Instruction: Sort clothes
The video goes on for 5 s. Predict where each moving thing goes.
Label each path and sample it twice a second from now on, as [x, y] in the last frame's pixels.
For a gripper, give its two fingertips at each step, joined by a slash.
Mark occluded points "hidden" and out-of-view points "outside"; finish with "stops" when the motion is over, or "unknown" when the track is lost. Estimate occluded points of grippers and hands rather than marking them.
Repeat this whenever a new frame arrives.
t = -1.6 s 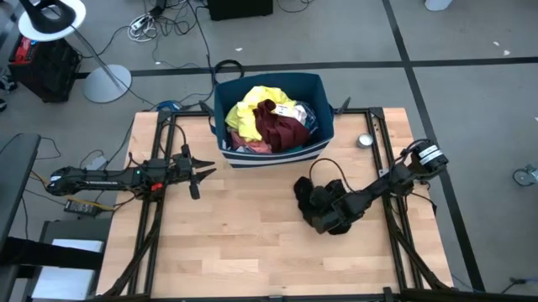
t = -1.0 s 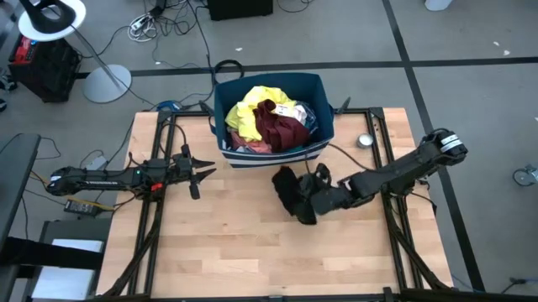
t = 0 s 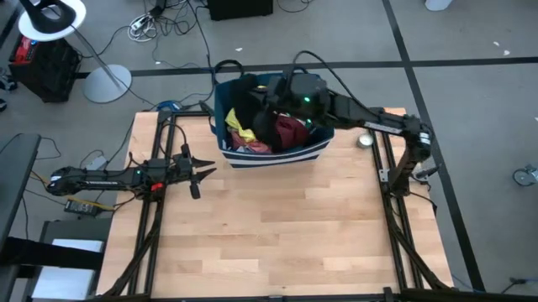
black garment: [255, 111] [252, 118] [250, 125] [248, 128] stops
robot's right gripper: [249, 93]/[249, 93] [240, 113]/[241, 113] [244, 128]/[245, 128] [245, 114]/[247, 111] [269, 118]/[271, 115] [304, 155]/[306, 150] [303, 181]/[304, 175] [306, 192]/[306, 187] [310, 193]/[310, 188] [319, 188]/[319, 184] [324, 190]/[323, 186]

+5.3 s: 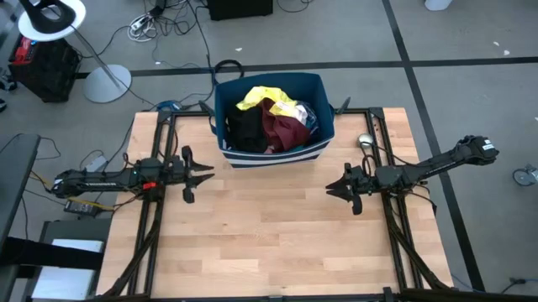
robot's right gripper: [326, 192]/[326, 188] [328, 193]/[327, 189] [329, 194]/[328, 189] [332, 190]/[331, 185] [337, 181]/[337, 176] [336, 170]/[337, 165] stops

